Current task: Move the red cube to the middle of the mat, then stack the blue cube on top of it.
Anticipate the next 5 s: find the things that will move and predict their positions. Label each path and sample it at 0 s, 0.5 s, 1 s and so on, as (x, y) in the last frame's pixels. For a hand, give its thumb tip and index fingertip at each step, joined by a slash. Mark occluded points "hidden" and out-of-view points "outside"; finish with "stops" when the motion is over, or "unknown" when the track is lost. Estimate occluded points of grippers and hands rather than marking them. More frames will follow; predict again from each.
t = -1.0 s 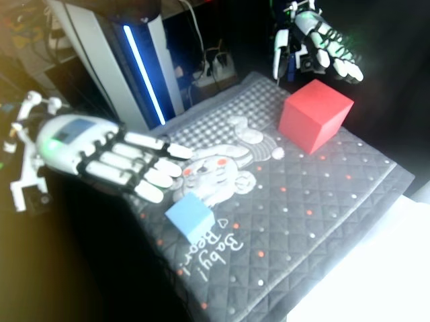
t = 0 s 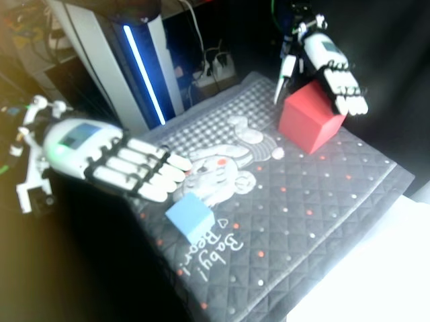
red cube: (315, 115) (307, 105) (294, 103) (262, 132) (245, 143) stops
light blue cube: (191, 218) (191, 218) (191, 218) (191, 218) (191, 218) (191, 218) (191, 218) (192, 211) (196, 182) (232, 120) (243, 112)
left robot hand: (166, 149)/(191, 166) (167, 150)/(193, 166) (168, 150)/(194, 166) (167, 151)/(193, 166) (167, 154)/(193, 170) (168, 172)/(199, 189) (178, 191)/(217, 219) (183, 191)/(212, 215) (190, 159)/(217, 165) (222, 101)/(260, 99) (228, 97)/(261, 106)
right robot hand: (275, 103)/(343, 113) (272, 88)/(331, 102) (263, 80)/(312, 102) (233, 102)/(270, 141) (214, 114)/(259, 151) (248, 90)/(311, 97) (260, 82)/(332, 74) (262, 80)/(336, 69) (265, 82)/(338, 67) (272, 81)/(351, 67) (279, 82)/(368, 71)

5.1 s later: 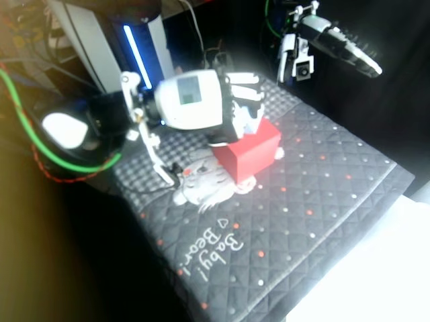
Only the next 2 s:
left robot hand: (229, 96)/(261, 107) (227, 94)/(283, 102) (229, 92)/(285, 95) (225, 93)/(280, 97) (183, 115)/(224, 123)

